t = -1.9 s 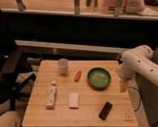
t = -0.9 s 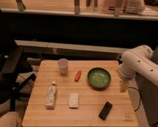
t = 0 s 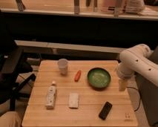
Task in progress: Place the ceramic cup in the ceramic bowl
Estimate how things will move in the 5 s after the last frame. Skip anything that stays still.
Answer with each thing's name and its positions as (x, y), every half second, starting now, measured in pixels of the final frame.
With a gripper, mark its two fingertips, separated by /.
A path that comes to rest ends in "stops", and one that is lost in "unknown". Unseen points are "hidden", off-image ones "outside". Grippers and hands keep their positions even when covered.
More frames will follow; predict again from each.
robot's right gripper: (122, 92)/(117, 74) (111, 84)/(105, 67) (103, 81)/(96, 64) (97, 78)/(89, 62) (90, 77)/(81, 62) (86, 75)/(76, 61) (82, 75)/(71, 62) (80, 74)/(68, 62) (78, 74)/(66, 62) (77, 73)/(65, 63) (76, 73)/(64, 64)

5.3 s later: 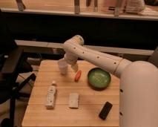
robot's right gripper: (76, 73)/(63, 64) (75, 73)/(62, 65) (74, 74)/(61, 66) (73, 75)/(61, 67) (73, 75)/(61, 68) (73, 76)/(61, 68) (73, 76)/(61, 69) (73, 76)/(61, 69) (73, 76)/(61, 69) stops

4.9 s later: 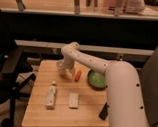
white cup: (62, 67) (62, 68) (61, 68) (62, 70) (62, 72) (67, 70) (72, 68) (78, 67) (83, 67) (88, 67) (92, 66)
green ceramic bowl: (99, 78) (99, 78) (99, 78) (99, 78) (99, 78) (99, 78) (99, 78) (99, 78) (99, 78) (101, 79) (104, 80)
robot's right gripper: (73, 77)/(60, 70) (73, 77)/(60, 71) (73, 78)/(60, 71) (70, 77)/(63, 73) (67, 74)/(65, 73) (72, 72)/(71, 71) (79, 71)/(78, 70) (84, 71)/(83, 70) (89, 71)/(88, 70) (93, 71)/(91, 70) (97, 71)/(96, 69)

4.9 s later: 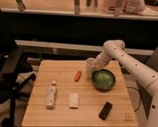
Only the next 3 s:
white cup: (91, 66) (95, 66) (98, 66) (100, 66) (102, 66) (103, 66) (103, 67)
robot's right gripper: (96, 71)/(95, 69) (100, 71)/(99, 70) (103, 71)/(101, 70) (104, 72)/(103, 71) (106, 72)/(105, 71) stops

